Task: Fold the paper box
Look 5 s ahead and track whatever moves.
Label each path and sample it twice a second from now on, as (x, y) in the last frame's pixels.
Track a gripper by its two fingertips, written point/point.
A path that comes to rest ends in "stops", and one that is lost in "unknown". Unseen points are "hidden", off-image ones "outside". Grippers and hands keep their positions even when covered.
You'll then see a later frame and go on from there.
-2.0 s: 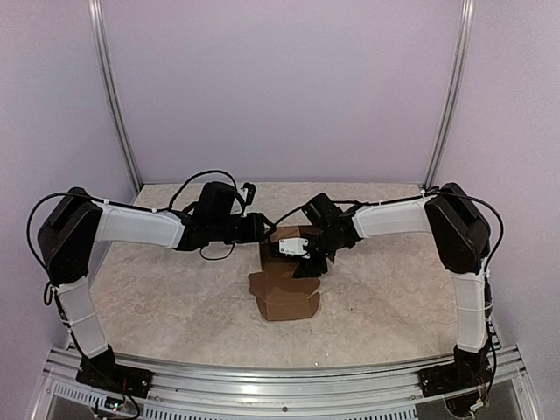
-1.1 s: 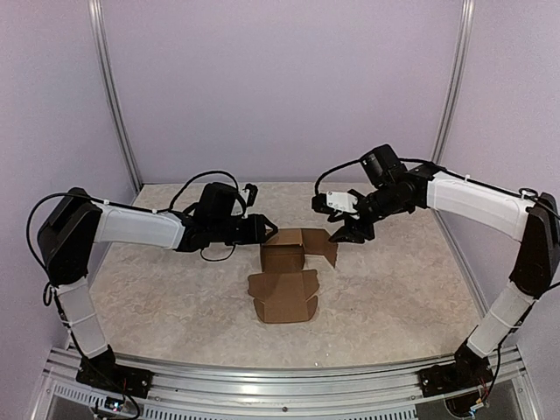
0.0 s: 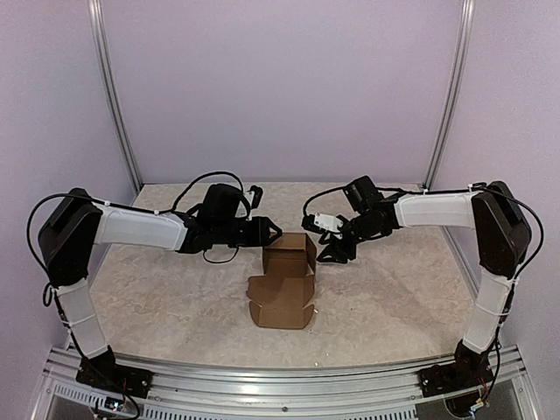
brown cardboard box: (285, 279) (282, 281) (278, 283) (278, 281) (272, 280) (262, 282) (253, 284) (244, 286) (240, 285) (238, 282) (236, 280)
robot's left gripper: (270, 235)/(281, 234) (270, 235)/(281, 235) (294, 255)/(301, 261) (289, 306)/(293, 311) (290, 304)/(294, 309) (289, 303)/(293, 308) (288, 295)/(292, 300) (270, 277)/(277, 286) (193, 249)/(209, 249) (217, 264)/(228, 261) (230, 264)/(239, 262)
robot's right gripper: (318, 260)/(320, 243) (320, 241)/(322, 226) (335, 274)/(336, 259) (322, 288)/(323, 270) (307, 274)/(311, 257) (294, 276)/(298, 259) (283, 271)/(290, 255) (271, 268)/(276, 250) (268, 268)/(272, 250) (265, 270)/(269, 252) (263, 264)/(269, 247)

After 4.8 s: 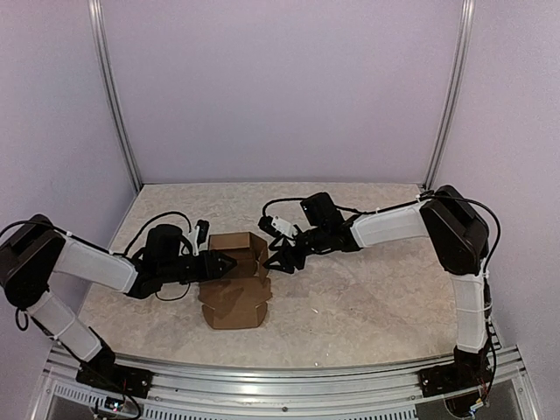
brown cardboard box: (236, 280) (236, 279) (237, 277) (241, 275) (240, 275) (240, 275) (248, 276) (256, 276) (261, 279) (272, 266) (272, 266)
robot's left gripper: (225, 265)/(236, 262) (236, 275)/(244, 275) (244, 295)/(251, 296) (251, 295)/(260, 298) (181, 233)/(200, 230) (184, 254)/(202, 246) (208, 252)/(221, 245) (218, 252)/(231, 245) (223, 254)/(235, 247) (229, 254)/(241, 247) (232, 250)/(243, 243)
robot's right gripper: (265, 266)/(270, 249) (262, 263)/(267, 245) (259, 262)/(263, 244) (254, 265)/(257, 249) (270, 250)/(274, 232) (272, 246)/(277, 229) (285, 239)/(288, 222) (274, 253)/(274, 236) (273, 270)/(276, 257) (266, 252)/(271, 242) (268, 255)/(275, 241)

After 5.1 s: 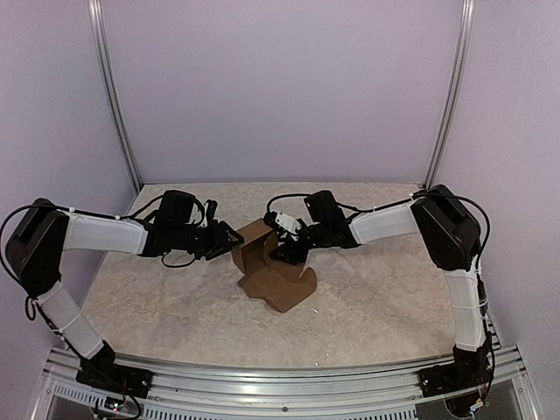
brown cardboard box: (271, 266) (276, 256) (274, 249) (292, 264) (318, 281) (332, 292) (328, 293) (328, 295) (328, 289) (323, 269) (320, 269)
robot's left gripper: (231, 247)/(242, 240) (237, 247)/(247, 240) (238, 245)/(248, 238) (205, 205)/(215, 198) (240, 265)/(251, 260) (242, 266)/(252, 261) (242, 266)/(252, 261) (244, 270)/(253, 266) (256, 281)/(265, 277) (275, 272)/(282, 267) (279, 270)/(284, 265)
robot's right gripper: (271, 255)/(277, 239) (266, 239)/(271, 226) (261, 225)/(262, 224) (276, 235)/(276, 234) (301, 268)/(301, 267) (314, 292)/(314, 286) (316, 301)/(316, 295) (307, 300)/(307, 297) (305, 280)/(305, 279) (293, 250)/(294, 249) (293, 247)/(293, 246)

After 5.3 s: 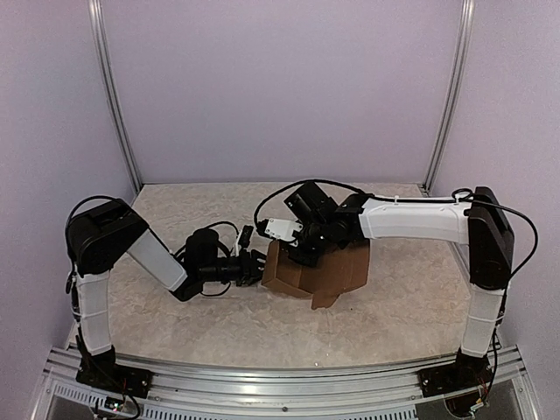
brown cardboard box: (318, 270) (318, 276) (325, 278) (321, 277) (315, 276) (314, 276) (315, 276) (323, 279) (316, 262) (308, 254) (308, 254)
robot's left gripper: (276, 269)/(280, 264) (272, 267)/(275, 261) (256, 275)/(261, 267) (223, 258)/(234, 253) (249, 238)/(261, 239) (286, 232)/(295, 239) (311, 234)/(315, 243) (312, 251)/(312, 252) (287, 247)/(287, 247) (275, 237)/(276, 237) (285, 240)/(287, 241)
robot's right gripper: (290, 251)/(291, 249) (288, 264)/(289, 260) (298, 262)/(298, 261) (304, 273)/(305, 257) (306, 223)/(310, 194) (338, 227)/(348, 200) (361, 251)/(366, 222) (361, 278)/(363, 250) (351, 274)/(352, 247) (352, 247)/(356, 230) (346, 244)/(350, 236)

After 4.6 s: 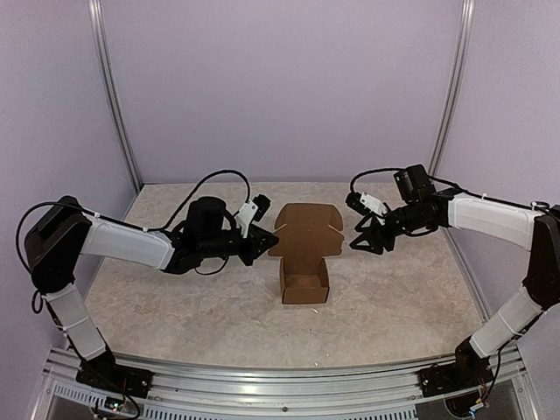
brown cardboard box: (306, 253) (309, 255) (308, 255) (309, 254) (314, 246) (320, 244) (326, 251) (332, 258) (322, 263) (324, 269) (323, 274)
robot's left gripper: (276, 239)/(278, 241) (286, 239)/(288, 241) (277, 243)/(282, 246) (278, 244)/(278, 244) (283, 238)/(284, 238) (296, 234)/(296, 234) (303, 236)/(304, 237) (310, 240)/(310, 240) (306, 239)/(307, 240) (318, 247)/(319, 248) (320, 253)/(321, 254)
robot's right gripper: (351, 246)/(356, 230) (345, 245)/(348, 240) (343, 244)/(344, 240) (346, 237)/(348, 233) (352, 230)/(355, 226) (339, 242)/(342, 237) (340, 243)/(344, 236) (360, 254)/(362, 242) (351, 262)/(351, 247) (352, 274)/(350, 255) (356, 286)/(352, 262)

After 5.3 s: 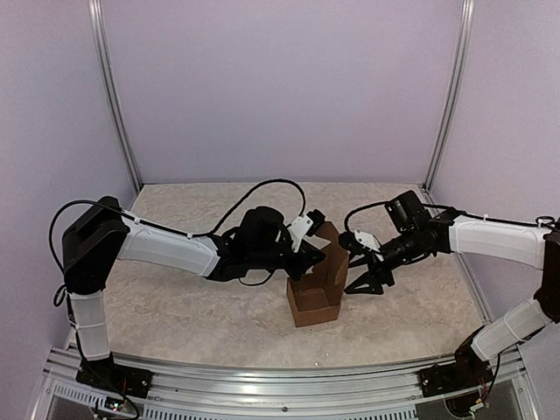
brown cardboard box: (318, 276) (316, 278) (313, 279) (308, 281) (304, 286) (300, 290) (292, 298) (290, 301) (289, 303) (291, 305) (294, 306)
robot's left gripper: (323, 256)/(324, 258) (317, 264)/(318, 265) (311, 264)/(312, 265) (307, 266)/(308, 267) (296, 275)/(298, 276) (286, 279)/(290, 283) (283, 278)/(287, 281) (281, 281)/(288, 288) (283, 257)/(290, 271) (301, 277)/(302, 289) (312, 284)/(312, 288)
robot's right gripper: (346, 290)/(344, 266) (342, 291)/(341, 259) (335, 292)/(335, 257) (330, 289)/(334, 256) (328, 296)/(330, 257) (329, 295)/(330, 255) (327, 294)/(326, 254) (349, 293)/(347, 253) (360, 260)/(366, 221) (364, 250)/(373, 215) (354, 272)/(359, 242)

